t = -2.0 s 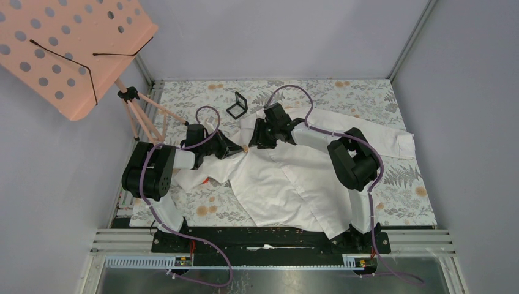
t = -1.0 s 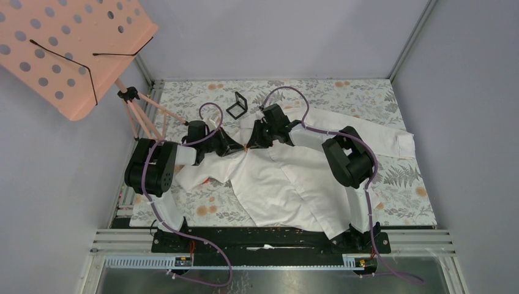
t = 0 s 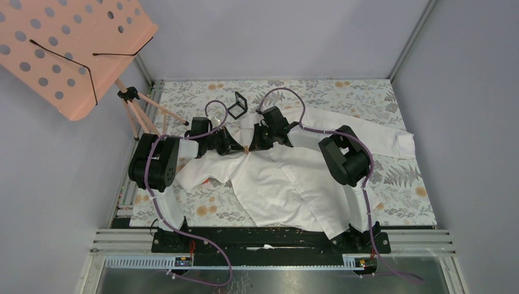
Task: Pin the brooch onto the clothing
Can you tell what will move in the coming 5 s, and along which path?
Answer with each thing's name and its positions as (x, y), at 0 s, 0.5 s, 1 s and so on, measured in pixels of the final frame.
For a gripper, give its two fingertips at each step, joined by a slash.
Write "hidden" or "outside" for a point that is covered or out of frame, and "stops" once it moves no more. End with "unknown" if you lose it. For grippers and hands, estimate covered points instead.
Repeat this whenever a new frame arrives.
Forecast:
robot's left gripper: (244, 149)/(245, 149) (246, 151)/(246, 151) (246, 151)/(246, 151) (245, 153)/(245, 153) (244, 155)/(244, 155) (242, 153)/(243, 153) (223, 143)/(240, 141) (214, 149)/(232, 145) (215, 151)/(232, 147) (227, 149)/(227, 148) (217, 141)/(218, 141)
robot's right gripper: (249, 150)/(249, 150) (247, 150)/(247, 150) (247, 151)/(247, 151) (246, 151)/(246, 151) (251, 152)/(251, 152) (254, 147)/(260, 147) (275, 146)/(289, 146) (315, 147)/(334, 150) (318, 145)/(335, 149) (322, 145)/(323, 145) (326, 141)/(326, 141)

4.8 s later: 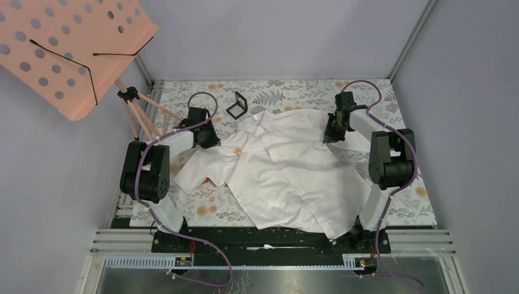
robot's left gripper: (219, 143)/(220, 143) (213, 139)/(213, 139) (207, 139)/(218, 133) (228, 125)/(244, 120) (235, 134)/(250, 128) (242, 127)/(247, 125) (241, 124)/(243, 123) (242, 122)/(243, 122) (230, 122)/(247, 115) (209, 119)/(229, 112) (173, 116)/(197, 108)
robot's right gripper: (325, 142)/(325, 142) (329, 140)/(329, 140) (324, 134)/(336, 138) (292, 156)/(307, 155) (256, 204)/(269, 194) (246, 216)/(257, 203) (251, 210)/(251, 210) (249, 217)/(249, 217) (247, 205)/(261, 191) (301, 156)/(321, 156) (343, 130)/(365, 136)

